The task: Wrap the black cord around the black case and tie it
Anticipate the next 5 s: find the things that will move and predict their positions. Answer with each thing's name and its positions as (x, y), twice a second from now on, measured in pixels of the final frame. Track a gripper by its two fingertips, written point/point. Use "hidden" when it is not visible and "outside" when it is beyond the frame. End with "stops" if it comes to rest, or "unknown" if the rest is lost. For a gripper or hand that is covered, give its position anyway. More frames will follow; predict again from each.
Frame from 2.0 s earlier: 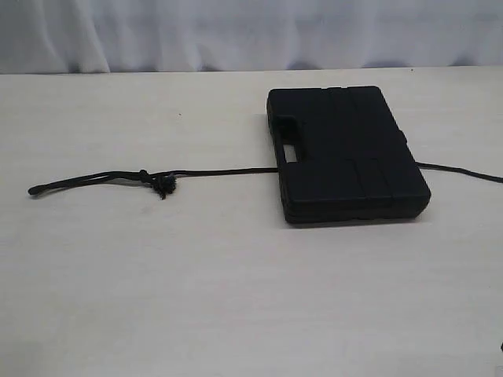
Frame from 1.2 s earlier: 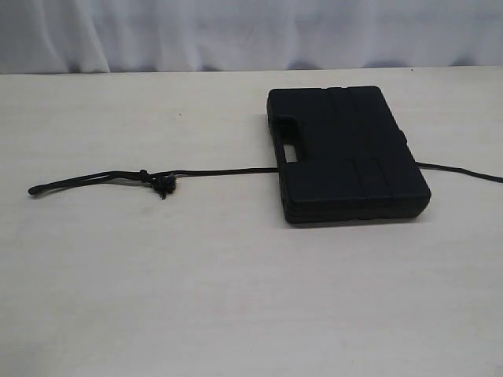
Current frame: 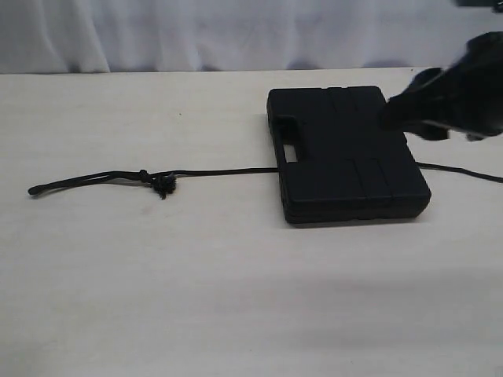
black plastic case: (347, 154) (347, 154) (347, 154) (347, 154) (343, 150) (338, 145) (332, 140) (305, 137) (307, 143) (322, 142) (340, 138)
black knotted cord: (236, 171) (236, 171) (236, 171) (236, 171) (231, 172) (226, 173) (220, 174) (222, 174) (227, 172) (232, 169) (238, 167)
robot's right gripper: (391, 113)/(426, 109) (254, 129)/(284, 123) (267, 147)/(294, 143) (265, 160)/(290, 156) (272, 158)/(283, 157) (270, 146)/(281, 144) (275, 105)/(288, 106) (263, 87)/(274, 94) (279, 88)/(290, 96) (304, 85)/(318, 91) (325, 84)/(341, 89)

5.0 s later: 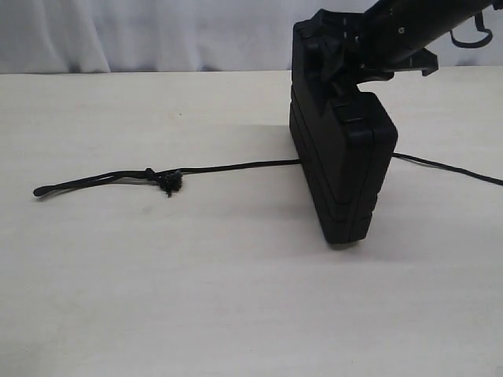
black plastic case: (340, 138) (351, 136) (356, 135) (362, 134) (381, 136) (389, 138) stops
black knotted cord: (238, 167) (238, 167) (239, 166) (244, 165) (250, 165) stops
robot's right gripper: (325, 84)/(341, 89) (344, 86)/(360, 89) (348, 84)/(364, 86) (359, 81)/(376, 85) (377, 81)/(395, 83) (380, 86)/(398, 87) stops

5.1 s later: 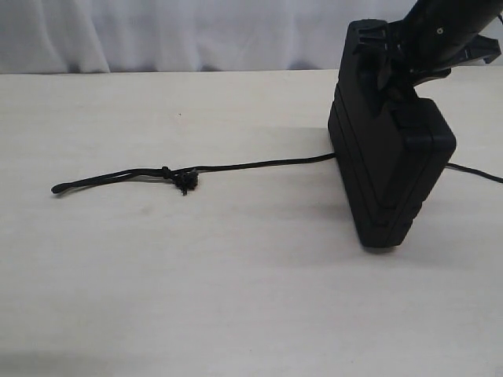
black knotted cord: (250, 165) (250, 165) (250, 165) (250, 165) (251, 162) (279, 191) (291, 203) (291, 203) (299, 200) (316, 186) (330, 159)
robot's left gripper: outside (53, 157)/(85, 162) (112, 162)/(122, 188) (129, 152)/(137, 180) (143, 173)/(144, 175) (224, 230)/(251, 226) (212, 196)/(219, 222) (237, 202)/(211, 232) (241, 204)/(219, 230) (239, 212)/(236, 220) (238, 162)/(240, 169)

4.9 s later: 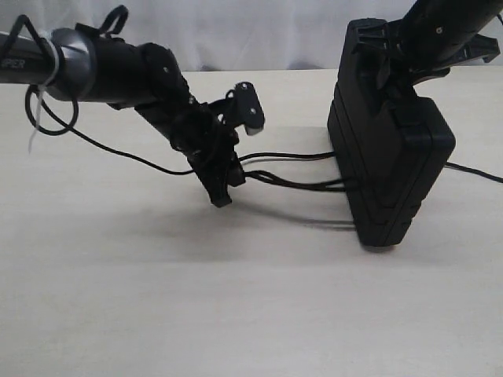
black knotted cord: (330, 170) (332, 135) (342, 126) (359, 123) (379, 127) (391, 131) (395, 132) stops
robot's left gripper: (241, 175)/(242, 183) (240, 114)/(244, 120) (258, 90)/(262, 97) (292, 83)/(296, 91) (328, 77)/(333, 87) (337, 82)/(342, 92) (344, 87)/(350, 96) (361, 88)/(366, 98) (350, 83)/(366, 110) (352, 90)/(368, 129) (357, 87)/(372, 128)

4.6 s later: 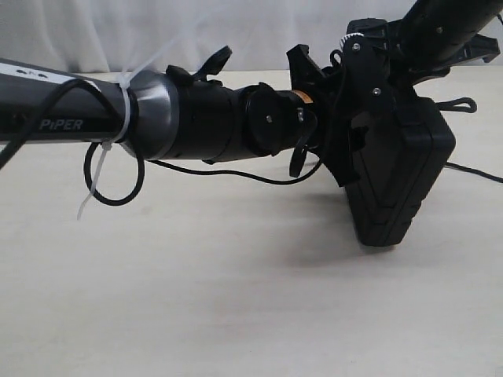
black knotted cord: (395, 134) (395, 134) (395, 134) (395, 135) (396, 138) (395, 143) stops
robot's left gripper: (352, 91)/(368, 130) (351, 92)/(366, 132) (323, 111)/(336, 149) (318, 117)/(326, 137) (335, 116)/(336, 117) (358, 98)/(358, 100) (358, 100)/(358, 102) (372, 104)/(373, 105) (372, 98)/(373, 99) (371, 88)/(381, 113) (352, 90)/(361, 122)

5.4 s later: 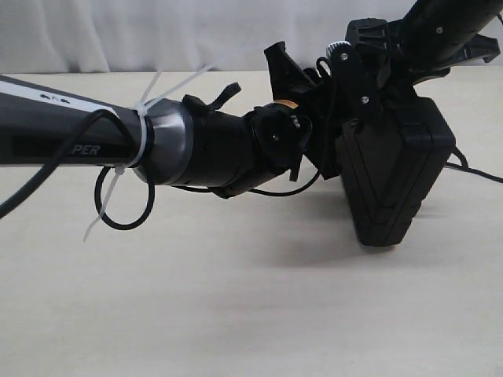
robot's left gripper: (326, 83)/(339, 112) (348, 111)/(348, 112) (357, 107)/(358, 108) (357, 106)/(358, 107) (377, 106)/(378, 108) (362, 74)/(379, 115) (306, 88)/(330, 122) (368, 115)/(368, 116) (345, 79)/(360, 122) (334, 96)/(356, 137) (325, 99)/(348, 140)

